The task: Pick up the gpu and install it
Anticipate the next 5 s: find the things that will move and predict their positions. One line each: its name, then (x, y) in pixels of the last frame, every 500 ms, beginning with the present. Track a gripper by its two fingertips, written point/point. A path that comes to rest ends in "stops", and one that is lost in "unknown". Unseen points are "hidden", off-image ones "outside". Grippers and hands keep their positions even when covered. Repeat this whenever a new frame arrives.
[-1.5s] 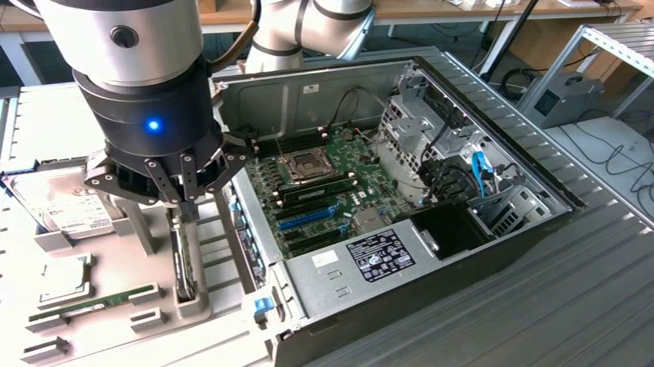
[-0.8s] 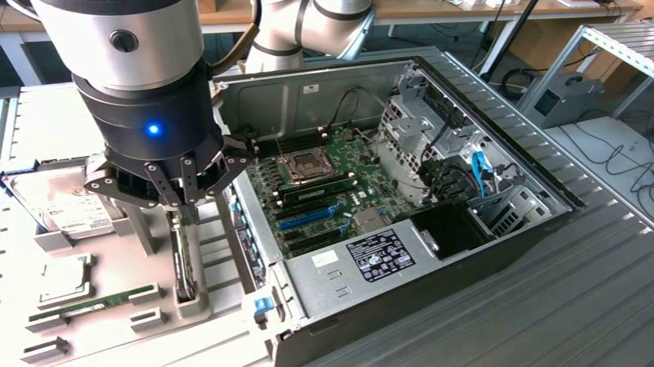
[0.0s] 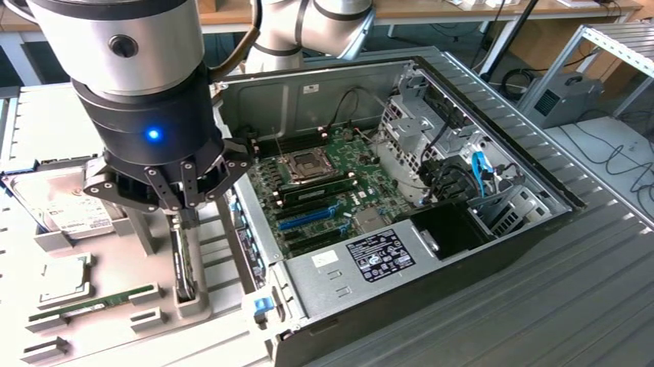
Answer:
gripper: (193, 222)/(193, 222) (194, 225)/(193, 225) (194, 225)/(193, 225) (194, 225)/(193, 225) (194, 225)/(193, 225) (200, 224)/(187, 227) (210, 221)/(177, 229) stops

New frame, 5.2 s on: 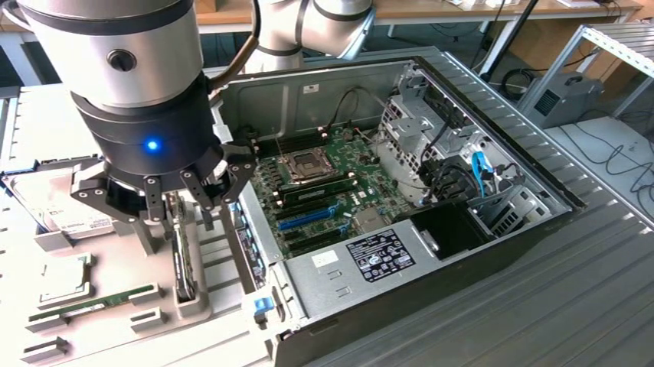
gripper: (209, 224)/(175, 232) (207, 227)/(173, 235) (206, 229)/(172, 237) (206, 230)/(172, 238) (206, 230)/(172, 238) (205, 234)/(172, 242) (204, 237)/(171, 244) (202, 239)/(169, 247) stops

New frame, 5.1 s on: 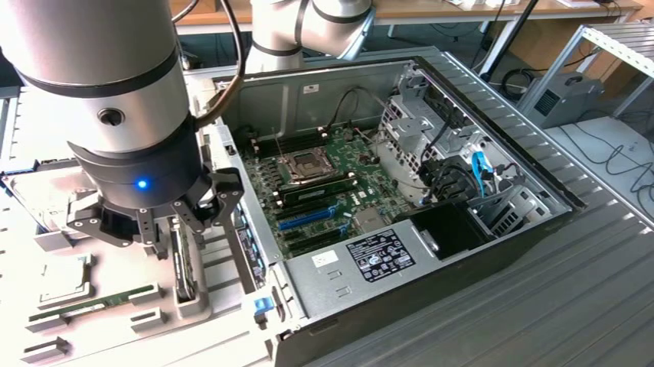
gripper: (201, 244)/(168, 252) (200, 244)/(167, 252) (199, 245)/(167, 253) (199, 246)/(166, 254) (199, 246)/(166, 254) (198, 242)/(165, 249) (196, 237)/(165, 244) (195, 233)/(164, 241) (194, 230)/(163, 238) stops

